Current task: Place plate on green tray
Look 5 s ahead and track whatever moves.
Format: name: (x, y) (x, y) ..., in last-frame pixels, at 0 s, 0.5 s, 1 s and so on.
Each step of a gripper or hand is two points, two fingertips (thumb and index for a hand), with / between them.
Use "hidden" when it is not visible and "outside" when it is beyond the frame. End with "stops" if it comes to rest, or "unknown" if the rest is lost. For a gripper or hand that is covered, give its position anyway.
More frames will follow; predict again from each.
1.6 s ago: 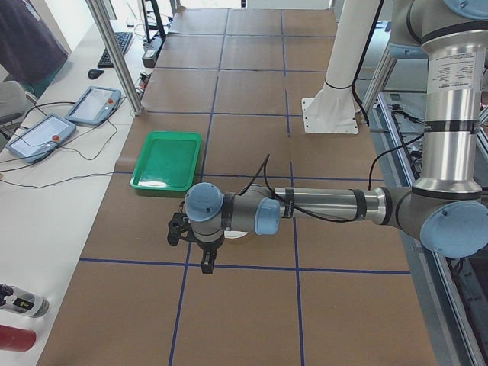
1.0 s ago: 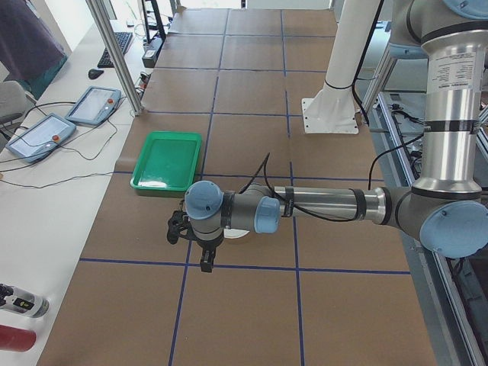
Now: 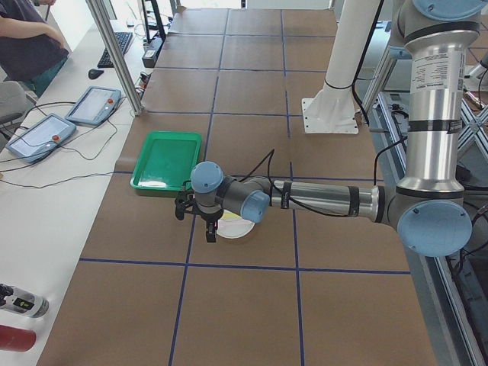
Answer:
white plate with yellow utensil: (233, 223) (233, 223) (233, 223) (233, 223) (233, 223) (233, 222) (236, 214) (240, 203) (237, 189) (226, 176) (203, 165)
human hand on the left: (61, 39)/(63, 47) (51, 52)/(53, 60) (40, 65)/(43, 72) (35, 71)/(37, 78) (40, 61)/(41, 69) (46, 52)/(45, 59) (47, 49)/(47, 57) (47, 50)/(47, 59) (46, 52)/(45, 61) (44, 53)/(43, 62) (42, 55)/(41, 64)
robot's left gripper: (212, 238)/(214, 214) (218, 243)/(219, 220) (223, 244)/(224, 222) (227, 245)/(228, 224) (229, 248)/(230, 227) (230, 243)/(231, 234) (232, 233)/(232, 232) (239, 221)/(239, 220) (237, 212)/(237, 211) (215, 193)/(215, 193) (189, 174)/(189, 174)

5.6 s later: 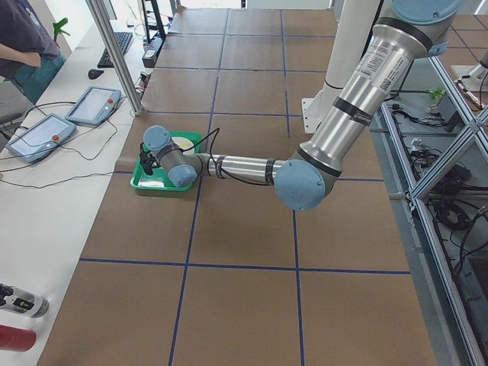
human hand on the left: (39, 57)/(39, 66) (33, 70)/(28, 76) (30, 78)/(28, 85) (27, 86)/(28, 94) (38, 82)/(38, 89) (43, 81)/(43, 87) (42, 80)/(43, 87) (42, 80)/(43, 87) (41, 80)/(42, 87) (40, 81)/(42, 87) (46, 79)/(48, 86)
human hand on the right: outside (63, 38)/(66, 45) (64, 26)/(68, 32) (66, 14)/(69, 20) outside outside outside outside outside outside outside
robot's left gripper: (178, 168)/(178, 167) (178, 168)/(178, 168) (179, 171)/(176, 166) (178, 173)/(170, 155) (181, 168)/(175, 147) (177, 186)/(179, 163) (169, 211)/(179, 188) (188, 255)/(200, 230) (212, 275)/(221, 249) (214, 272)/(221, 245) (214, 271)/(220, 243)

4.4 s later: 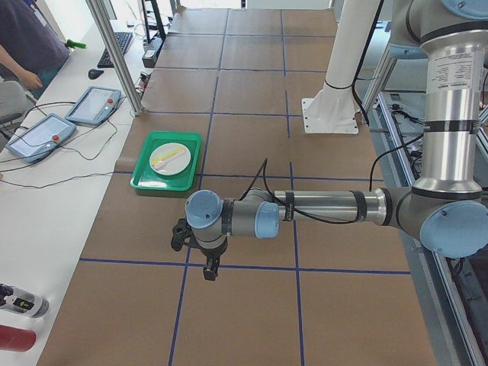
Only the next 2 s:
human hand on the left: (40, 81)/(41, 87) (45, 80)/(47, 86) (50, 79)/(52, 85) stops

